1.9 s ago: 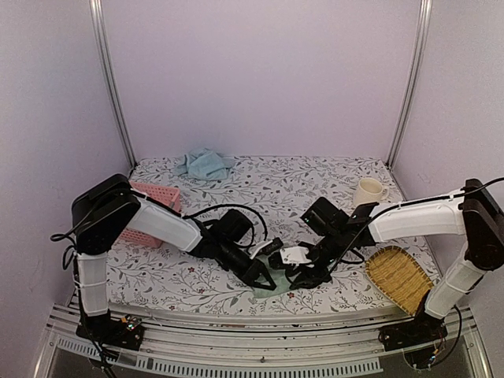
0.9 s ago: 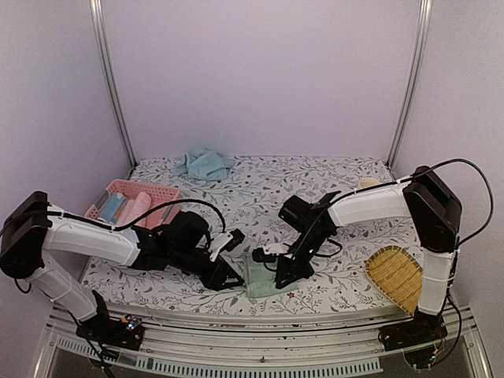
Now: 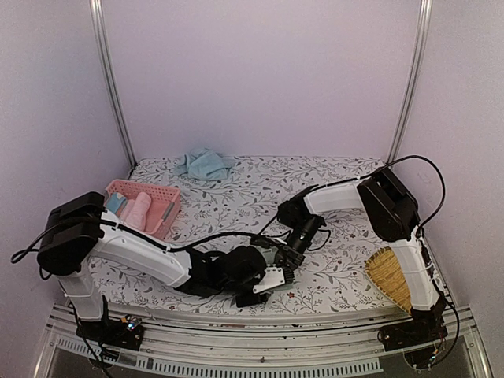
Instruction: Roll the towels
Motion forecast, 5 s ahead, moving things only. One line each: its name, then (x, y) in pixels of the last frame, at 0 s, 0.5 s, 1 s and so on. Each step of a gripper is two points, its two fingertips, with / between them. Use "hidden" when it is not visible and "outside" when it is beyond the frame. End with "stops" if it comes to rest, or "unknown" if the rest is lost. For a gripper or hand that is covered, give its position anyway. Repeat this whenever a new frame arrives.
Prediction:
green towel: (267, 270) (270, 276) (274, 284) (277, 284) (280, 281) (281, 280) (280, 280) (278, 275) (283, 273) stops
robot's left gripper: (266, 278)/(269, 295) (269, 284)/(269, 289) (271, 295)/(272, 299) (274, 294)/(275, 297) (281, 292)/(283, 292) (282, 292)/(284, 292) (277, 287)/(282, 289) (238, 262)/(246, 274) (270, 256)/(276, 279) (280, 272)/(281, 288) (281, 274)/(281, 285)
robot's right gripper: (274, 283)/(274, 283) (278, 277)/(277, 275) (284, 275)/(286, 272) (291, 234)/(293, 230) (315, 252)/(313, 240) (297, 294)/(292, 279) (291, 290)/(290, 285) (289, 282)/(288, 279) (294, 279)/(293, 279) (294, 280)/(294, 279) (300, 260)/(299, 259)

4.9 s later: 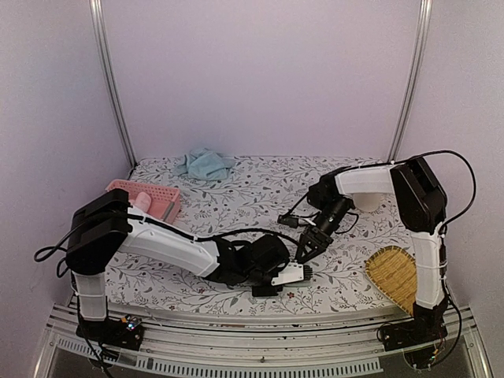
green towel: (283, 275) (283, 275) (284, 279) (284, 278) (285, 278) (283, 279) (278, 282) (277, 283) stops
robot's left gripper: (281, 274)/(281, 285) (280, 274)/(280, 286) (282, 286)/(283, 296) (280, 283)/(283, 289) (282, 284)/(286, 288) (283, 283)/(287, 287) (257, 273)/(268, 281) (227, 269)/(241, 280) (236, 270)/(249, 292) (267, 280)/(273, 303) (270, 277)/(274, 300)
robot's right gripper: (299, 264)/(298, 262) (300, 273)/(301, 272) (296, 273)/(296, 272) (308, 225)/(308, 220) (310, 274)/(306, 259) (296, 286)/(291, 272) (289, 284)/(287, 279) (283, 284)/(281, 281) (281, 283)/(280, 281) (282, 286)/(281, 284) (281, 286)/(281, 285)

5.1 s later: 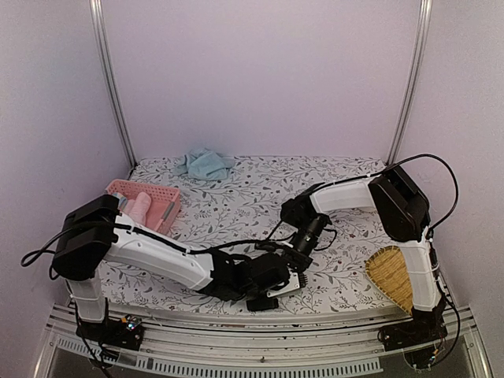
green towel: (276, 285) (277, 285) (277, 285) (277, 285) (277, 285) (275, 284) (252, 265) (206, 224) (149, 195) (144, 206) (144, 213)
robot's left gripper: (270, 277)/(274, 299) (275, 278)/(278, 296) (276, 277)/(279, 296) (275, 276)/(279, 297) (276, 282)/(279, 293) (275, 281)/(278, 291) (256, 268)/(260, 276) (206, 221)/(213, 227) (147, 180)/(155, 183) (140, 194)/(147, 197) (142, 205)/(148, 209)
robot's right gripper: (281, 286)/(281, 285) (282, 286)/(282, 285) (283, 286)/(283, 285) (282, 285)/(282, 285) (287, 281)/(286, 279) (319, 247)/(319, 240) (317, 250)/(317, 242) (316, 249)/(316, 240) (316, 251)/(315, 243) (315, 253)/(315, 246) (315, 255)/(315, 248)

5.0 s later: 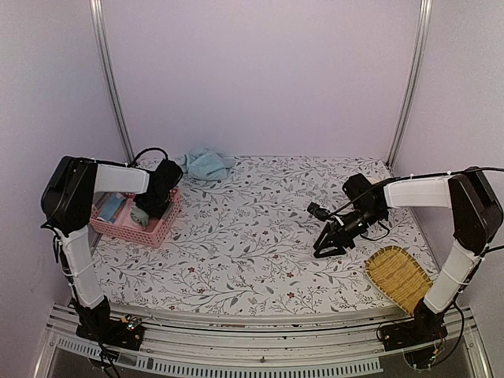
large light blue towel: (205, 165) (205, 165) (205, 165) (205, 165) (205, 165) (205, 165) (205, 165) (205, 165) (205, 165) (207, 165) (218, 167)
robot's left gripper: (142, 205)/(148, 209) (143, 209)/(154, 215) (142, 204)/(160, 210) (144, 204)/(160, 208) (130, 207)/(143, 214) (130, 210)/(145, 217) (123, 181)/(142, 185) (154, 145)/(181, 149) (180, 146)/(199, 145) (182, 163)/(191, 159) (191, 159)/(191, 159)
robot's right gripper: (315, 255)/(315, 248) (316, 256)/(315, 248) (316, 258)/(315, 250) (316, 259)/(315, 252) (316, 259)/(315, 252) (316, 260)/(315, 253) (317, 243)/(316, 234) (341, 168)/(355, 152) (345, 200)/(356, 192) (341, 209)/(347, 204) (340, 212)/(344, 208)

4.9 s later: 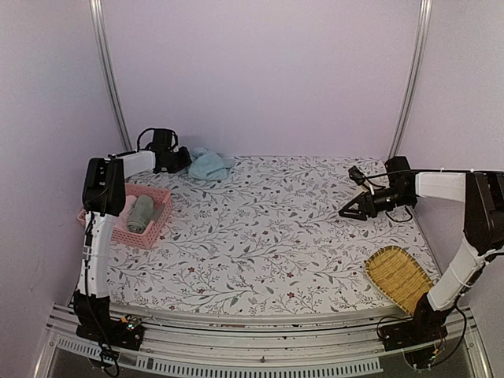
large light blue towel: (208, 165) (248, 175) (272, 227) (264, 254) (264, 254) (264, 254) (264, 254) (259, 247) (259, 250) stops
robot's left gripper: (190, 162)/(191, 161) (225, 104)/(225, 104) (245, 184)/(247, 184) (220, 214)/(230, 215) (215, 228)/(225, 228) (215, 227)/(225, 228) (219, 231)/(229, 231) (219, 231)/(230, 232) (219, 236)/(230, 237) stops
robot's right gripper: (340, 213)/(344, 209) (343, 201)/(347, 196) (348, 186)/(351, 179) (322, 228)/(322, 218) (300, 276)/(297, 264) (290, 278)/(287, 266) (287, 280)/(284, 268) (282, 262)/(281, 260) (271, 265)/(269, 257) (275, 270)/(273, 259) (276, 270)/(275, 262)

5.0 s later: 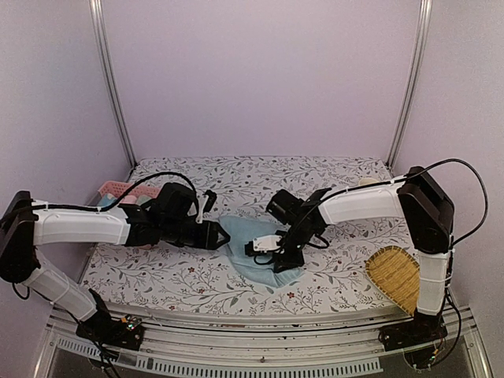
large light blue towel: (259, 251) (258, 250) (263, 211) (281, 207) (306, 231) (307, 230) (310, 212) (268, 196) (266, 226) (262, 251) (260, 258)
robot's left gripper: (218, 238)/(230, 239) (219, 240)/(230, 241) (218, 238)/(230, 239) (216, 226)/(228, 227) (274, 252)/(285, 259) (293, 281)/(303, 290) (267, 247)/(267, 247) (213, 171)/(213, 171) (201, 202)/(201, 202) (196, 187)/(210, 192) (190, 219)/(204, 224)
robot's right gripper: (276, 271)/(275, 262) (277, 263)/(277, 256) (265, 225)/(265, 224) (325, 75)/(326, 74) (335, 175)/(335, 175) (346, 180)/(346, 180) (349, 173)/(350, 173) (358, 137)/(359, 136) (371, 164)/(372, 164) (333, 180)/(340, 176) (346, 193)/(352, 186)

